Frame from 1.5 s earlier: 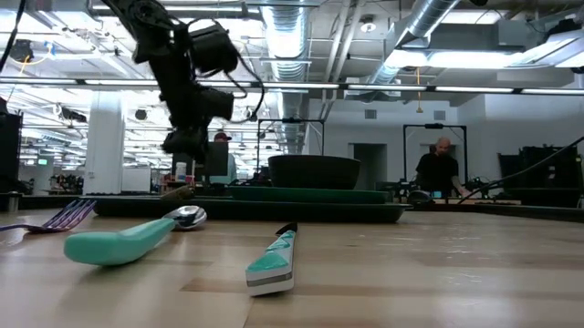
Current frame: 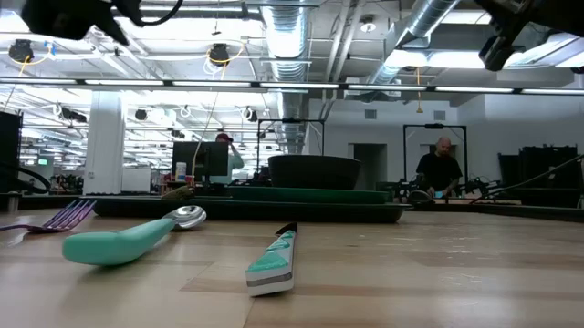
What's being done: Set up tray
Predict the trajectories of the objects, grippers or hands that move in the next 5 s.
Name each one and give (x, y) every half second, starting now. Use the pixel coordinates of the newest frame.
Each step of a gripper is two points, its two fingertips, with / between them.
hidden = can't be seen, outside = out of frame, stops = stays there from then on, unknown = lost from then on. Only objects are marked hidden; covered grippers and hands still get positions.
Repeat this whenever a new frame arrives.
iridescent purple fork: (38, 222) (38, 222) (38, 222) (38, 222) (38, 222) (38, 222) (49, 199) (62, 170) (102, 115) (133, 132) (154, 174)
robot's left gripper: (132, 40)/(143, 25) (49, 90)/(70, 76) outside/(12, 100) (22, 127)/(52, 119) outside/(14, 187) outside outside (58, 177)/(59, 177) (114, 101)/(114, 101) (144, 136)/(144, 136) (164, 179)/(164, 179)
robot's right gripper: outside outside (522, 54)/(511, 80) (508, 73)/(501, 92) (504, 76)/(497, 95) (506, 79)/(499, 97) stops

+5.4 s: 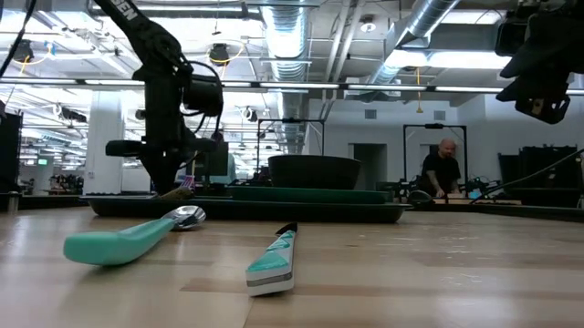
spoon with mint green handle: (137, 237) (137, 237) (137, 237) (137, 237) (137, 237) (137, 237) (137, 237) (137, 237) (132, 237) (112, 236) (116, 176)
robot's left gripper: (167, 196)/(167, 196) (165, 196)/(168, 196) (167, 196)/(170, 196) (238, 111)/(241, 110) (235, 13)/(239, 8) (231, 62)/(237, 57) (165, 147)/(184, 140) (145, 207)/(184, 199) (140, 243)/(177, 236) (140, 255)/(164, 252) (164, 175)/(171, 173)
robot's right gripper: (504, 79)/(501, 99) (505, 80)/(501, 99) (505, 80)/(501, 99) (506, 82)/(502, 101) (513, 92)/(509, 110) stops

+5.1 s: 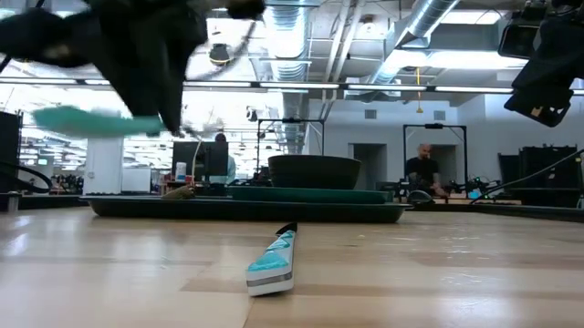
spoon with mint green handle: (126, 126) (160, 117) (180, 136) (176, 175) (173, 190) hidden hidden hidden hidden hidden hidden
robot's left gripper: (167, 135)/(174, 133) (175, 80)/(178, 80) (197, 141)/(199, 141) (180, 181)/(183, 180) (184, 201)/(186, 201) (184, 206)/(187, 206) (176, 206)/(187, 205) (202, 152)/(212, 152) (257, 75)/(271, 66) (327, 80)/(353, 59) (286, 191)/(316, 177)
robot's right gripper: (516, 89)/(510, 107) (516, 89)/(510, 107) (520, 96)/(515, 114) (522, 100)/(518, 117) (521, 100)/(518, 118) (521, 100)/(519, 118) (522, 100)/(519, 118) (522, 100)/(519, 118) (525, 105)/(523, 123) (530, 112)/(527, 128) (530, 112)/(527, 129)

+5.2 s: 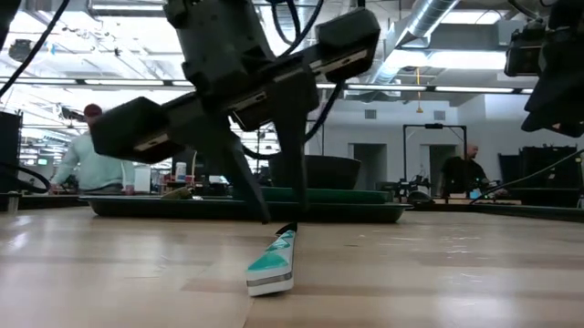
knife with teal patterned handle: (276, 258) (276, 258) (286, 259) (248, 252) (233, 251) (78, 232) stops
robot's left gripper: (283, 218)/(314, 205) (285, 236)/(315, 225) (289, 261)/(321, 253) (282, 264)/(284, 263) (260, 251)/(261, 251) (183, 109)/(184, 109) (189, 90)/(189, 90) (96, 103)/(117, 101) (58, 158)/(96, 151) outside/(28, 266) outside

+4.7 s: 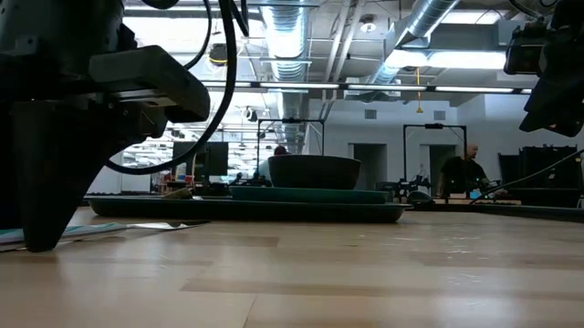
knife with teal patterned handle: (78, 232) (60, 154) (97, 46) (182, 82) (185, 132) (188, 182) hidden hidden hidden hidden hidden
robot's left gripper: outside/(20, 288) outside (28, 62)/(34, 62) (193, 72)/(196, 71) (191, 164)/(193, 164) (191, 193)/(194, 192) (192, 193)/(194, 193) (189, 207)/(195, 206) (189, 205)/(197, 204) (217, 160)/(225, 159) (235, 130)/(242, 128)
robot's right gripper: (530, 112)/(526, 129) (530, 112)/(526, 129) (530, 112)/(526, 129) (537, 114)/(532, 131) (545, 127)/(541, 141) (546, 127)/(542, 141) (546, 127)/(542, 141) (545, 125)/(541, 140) (535, 80)/(522, 99) outside/(502, 6) outside

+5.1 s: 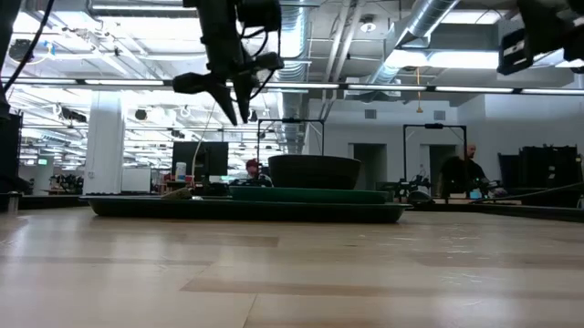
robot's left gripper: (238, 126)/(245, 124) (256, 93)/(263, 91) (268, 70)/(274, 67) (237, 24)/(242, 22) outside outside (105, 22)/(93, 12) (135, 56)/(128, 49) (159, 95)/(156, 91) (164, 132)/(164, 129) (165, 131)/(165, 129)
robot's right gripper: outside (542, 41)/(513, 54) (537, 43)/(510, 56) stops

